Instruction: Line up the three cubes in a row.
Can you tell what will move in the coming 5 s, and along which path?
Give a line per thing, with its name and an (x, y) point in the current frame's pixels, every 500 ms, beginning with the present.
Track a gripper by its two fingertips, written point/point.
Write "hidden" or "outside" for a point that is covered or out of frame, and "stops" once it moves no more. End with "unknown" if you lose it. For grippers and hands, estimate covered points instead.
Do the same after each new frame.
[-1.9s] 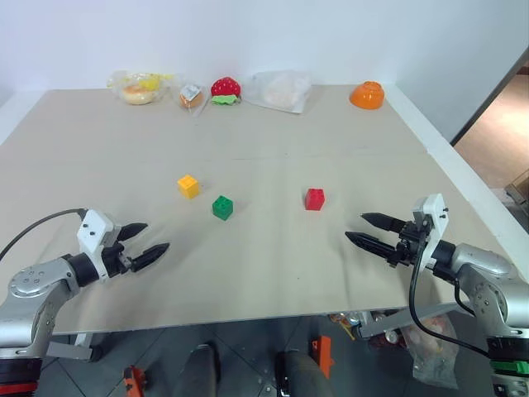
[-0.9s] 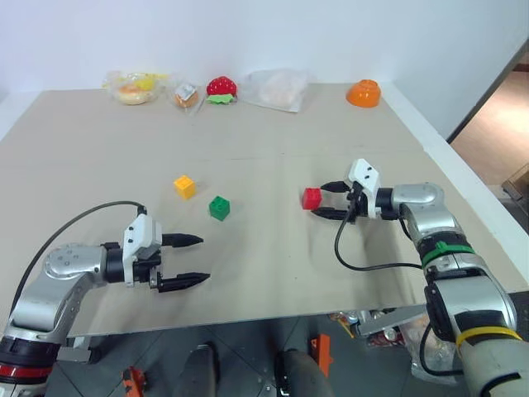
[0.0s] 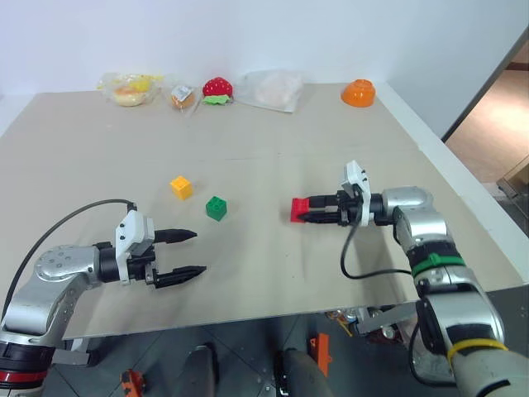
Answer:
red cube: (300, 210) (296, 226) (293, 241) stops
green cube: (216, 208) (214, 208) (212, 207) (215, 207) (215, 207) (215, 206) (218, 207) (231, 210) (244, 224) (250, 235) (251, 241)
left gripper: (198, 234)/(207, 267) (199, 231)/(207, 264) (200, 228)/(208, 261) (195, 229)/(204, 260) (197, 222)/(210, 249) (204, 210)/(221, 232) (212, 203)/(232, 220) (228, 207)/(243, 219) (242, 219)/(252, 234) (250, 227)/(257, 246) (250, 234)/(258, 252)
right gripper: (303, 201)/(297, 217) (299, 215)/(294, 233) (294, 230)/(291, 249) (292, 230)/(291, 259) (297, 219)/(299, 256) (306, 200)/(306, 240) (311, 189)/(309, 231) (314, 193)/(309, 234) (326, 194)/(318, 235) (335, 194)/(325, 235) (331, 191)/(322, 232)

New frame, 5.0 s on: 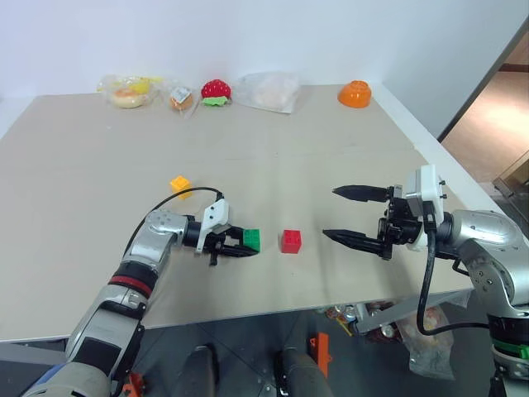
yellow cube: (181, 188) (181, 187) (179, 188) (181, 187) (181, 187) (180, 187) (189, 197) (201, 241) (213, 242) (214, 240) (208, 241)
left gripper: (250, 234)/(258, 252) (255, 224)/(258, 257) (190, 216)/(205, 242) (159, 209)/(182, 228) (165, 197)/(187, 211) (170, 186)/(192, 195) (184, 192)/(198, 203) (200, 231)/(207, 250) (212, 231)/(218, 249) (212, 230)/(219, 247) (206, 231)/(213, 248)
right gripper: (331, 191)/(322, 232) (333, 188)/(322, 227) (322, 166)/(307, 204) (309, 164)/(291, 199) (305, 166)/(287, 201) (302, 169)/(284, 203) (306, 169)/(287, 203) (306, 175)/(290, 211) (312, 181)/(297, 219) (321, 193)/(309, 232) (321, 197)/(310, 236)

